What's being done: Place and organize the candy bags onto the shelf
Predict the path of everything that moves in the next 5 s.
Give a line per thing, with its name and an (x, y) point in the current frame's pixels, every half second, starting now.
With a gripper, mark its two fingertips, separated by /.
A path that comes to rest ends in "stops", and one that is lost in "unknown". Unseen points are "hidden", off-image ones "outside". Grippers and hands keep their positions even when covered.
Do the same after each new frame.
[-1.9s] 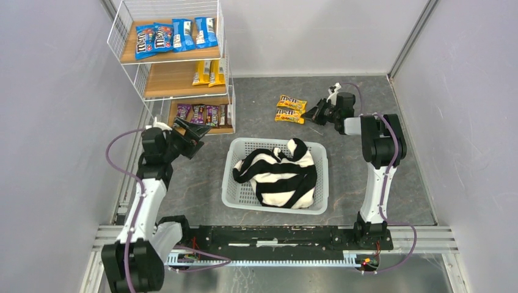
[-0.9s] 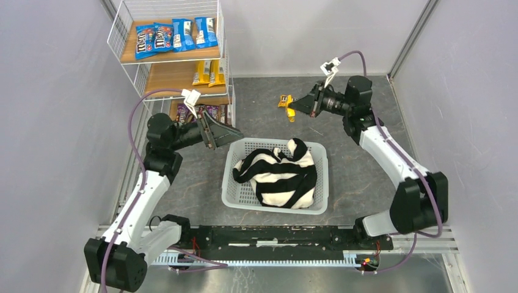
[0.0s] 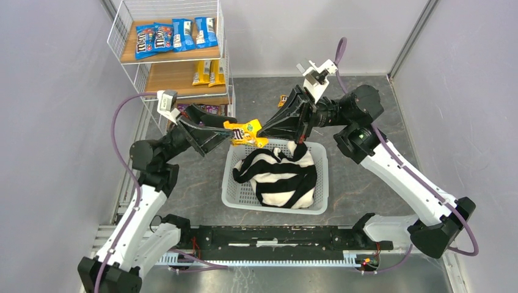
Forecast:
yellow M&M's bag: (246, 133) (247, 130) (237, 133) (238, 129) (242, 126) (241, 119) (218, 109) (175, 96) (166, 85) (177, 78) hidden
robot's left gripper: (236, 119)/(233, 129) (242, 132)/(227, 138) (240, 133)/(223, 143) (236, 134)/(224, 142) (236, 132)/(231, 134) (236, 123)/(235, 123) (214, 115)/(214, 113) (172, 105)/(172, 101) (164, 92)/(163, 88) (176, 79)/(175, 74) (179, 79)/(176, 72)
robot's right gripper: (257, 131)/(257, 131) (255, 128)/(255, 128) (245, 130)/(245, 130) (256, 122)/(256, 122) (263, 120)/(263, 120) (264, 118)/(263, 116) (283, 107)/(289, 101) (285, 119)/(291, 112) (286, 122)/(292, 115) stops

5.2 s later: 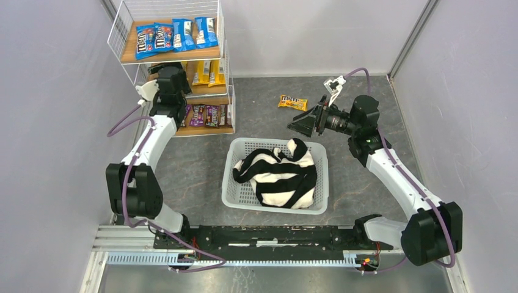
robot's left gripper: (183, 77)/(176, 58) (171, 88)/(165, 72) (169, 90)/(162, 70) (166, 92)/(165, 84) (175, 89)/(175, 87) (178, 86)/(177, 84) (183, 85)/(182, 81) (186, 87)/(180, 71) (180, 107)/(179, 91) (181, 110)/(183, 93) (192, 122)/(204, 111)
robot's right gripper: (288, 125)/(293, 119) (288, 126)/(293, 120) (287, 126)/(293, 121) (287, 128)/(292, 122) (287, 128)/(292, 123) (287, 129)/(292, 123) (287, 129)/(292, 124) (287, 131)/(292, 126) (286, 132)/(292, 128) (286, 125)/(294, 122) (299, 103)/(311, 107)

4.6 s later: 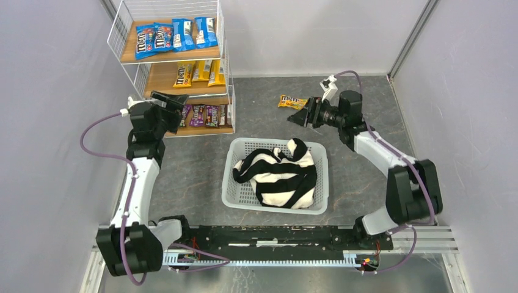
yellow M&M's bag: (292, 103) (292, 103) (292, 103) (293, 101) (295, 95) (283, 103) (271, 115) (265, 114) (249, 108) (190, 87) (150, 79)
robot's left gripper: (182, 114)/(187, 96) (198, 127)/(210, 118) (209, 131)/(221, 125) (213, 133)/(224, 127) (239, 133)/(246, 130) (249, 122)/(249, 126) (256, 122)/(254, 129) (257, 126)/(257, 127) (239, 117)/(239, 117) (188, 100)/(189, 98) (153, 91)/(153, 89)
robot's right gripper: (289, 118)/(298, 117) (300, 102)/(311, 107) (303, 101)/(310, 104) (303, 102)/(303, 102) (306, 81)/(306, 81) (298, 96)/(298, 96) (287, 108)/(287, 108) (286, 109)/(286, 109) (286, 109)/(288, 107) (294, 108)/(300, 106) (297, 108)/(303, 106)

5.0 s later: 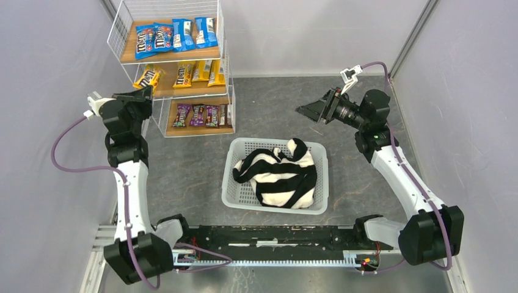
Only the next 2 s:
robot's left gripper: (151, 89)/(151, 87) (157, 84)/(156, 82) (164, 86)/(157, 70) (161, 103)/(159, 80) (170, 63)/(192, 62)
robot's right gripper: (297, 108)/(303, 106) (297, 108)/(303, 106) (297, 107)/(303, 105) (303, 106)/(318, 102) (346, 101)/(374, 92)

